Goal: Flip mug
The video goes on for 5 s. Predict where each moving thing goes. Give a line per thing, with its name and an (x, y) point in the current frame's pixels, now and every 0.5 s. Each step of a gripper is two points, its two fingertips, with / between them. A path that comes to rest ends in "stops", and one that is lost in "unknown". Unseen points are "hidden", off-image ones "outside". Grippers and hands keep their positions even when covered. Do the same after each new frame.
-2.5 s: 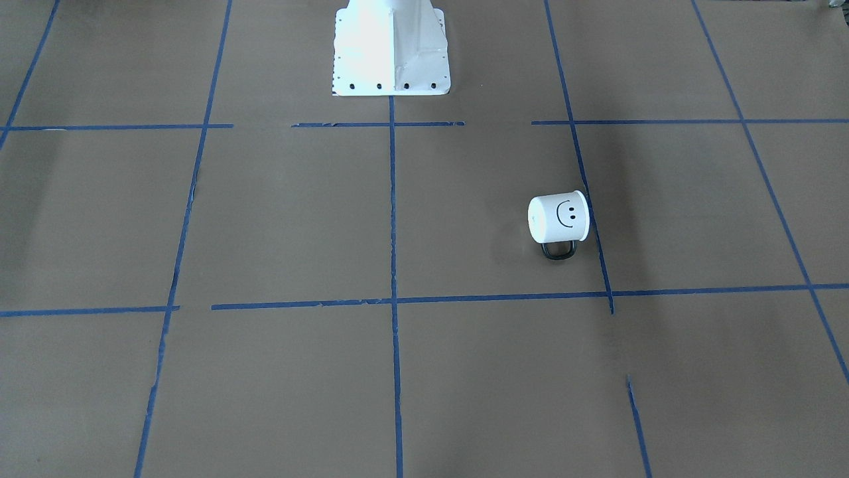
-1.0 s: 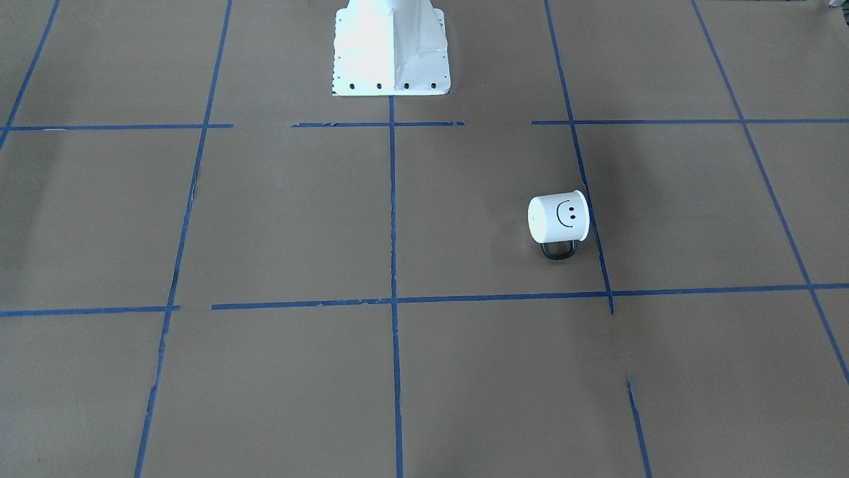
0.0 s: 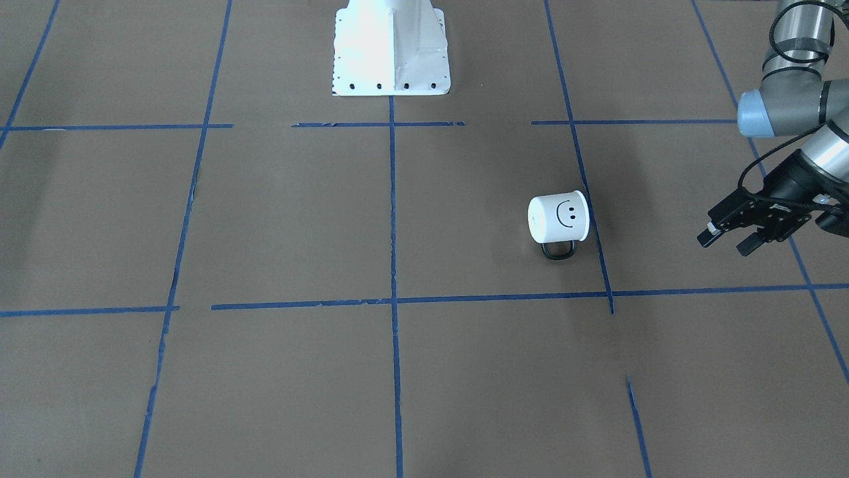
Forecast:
white smiley mug with black handle: (558, 219) (558, 219) (558, 219) (558, 219) (558, 219) (558, 219) (557, 218) (555, 218) (547, 211) (526, 191) (502, 187)
robot's left gripper: (732, 253)/(696, 243) (668, 236)/(642, 221) (625, 222)/(606, 204) (597, 219)/(583, 202) (586, 222)/(577, 208) (576, 224)/(568, 212) (574, 226)/(567, 217) (570, 225)/(566, 219) (558, 207)/(558, 206) (542, 184)/(542, 183) (506, 182)/(504, 181)

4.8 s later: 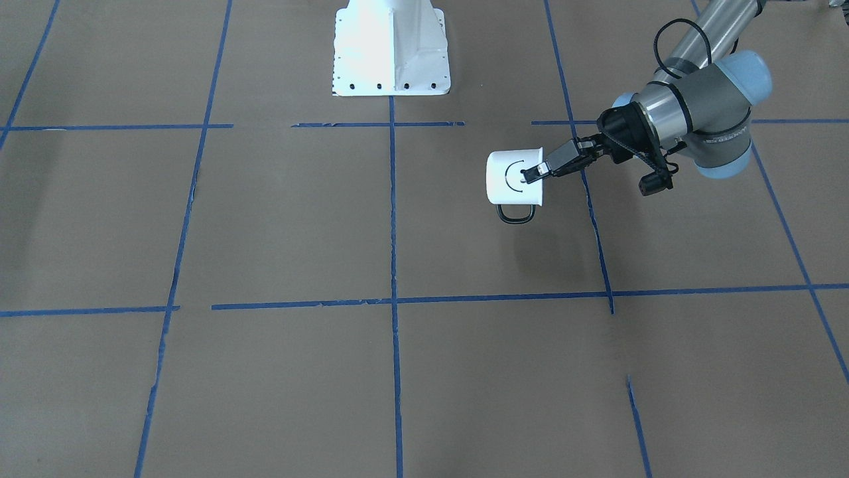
white smiley mug with black handle: (515, 181) (486, 195) (461, 206) (441, 212) (420, 217) (407, 221) (405, 222) (404, 223) (402, 222) stops
robot's left gripper: (527, 181)/(526, 180) (487, 186)/(485, 185) (454, 200)/(451, 200) (423, 208)/(419, 208) (400, 214)/(396, 214) (387, 221)/(384, 221) (393, 225)/(389, 225) (387, 226)/(384, 226) (380, 220)/(376, 219) (381, 218)/(374, 218) (398, 212)/(353, 208)

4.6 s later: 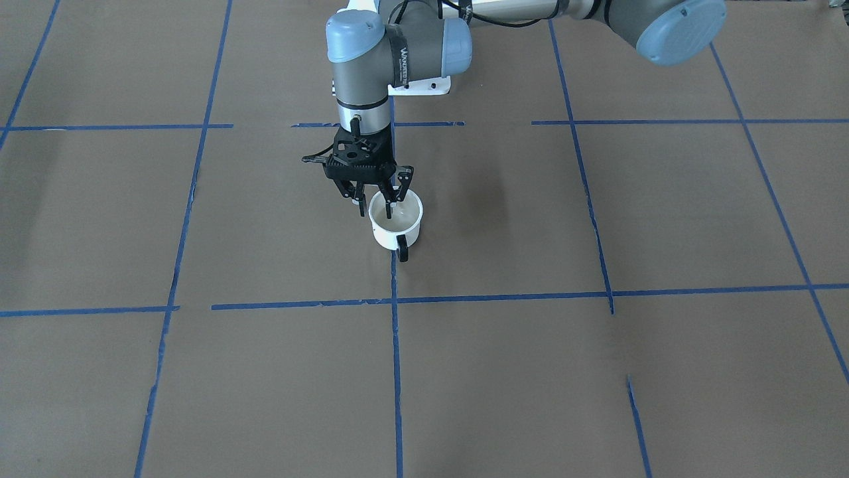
robot's left gripper: (390, 218)/(366, 216) (396, 209)/(350, 205) (402, 203)/(350, 194) (480, 216)/(421, 201) (574, 236)/(513, 220) (741, 255)/(677, 233) (841, 220)/(787, 204) outside/(848, 193) outside outside outside

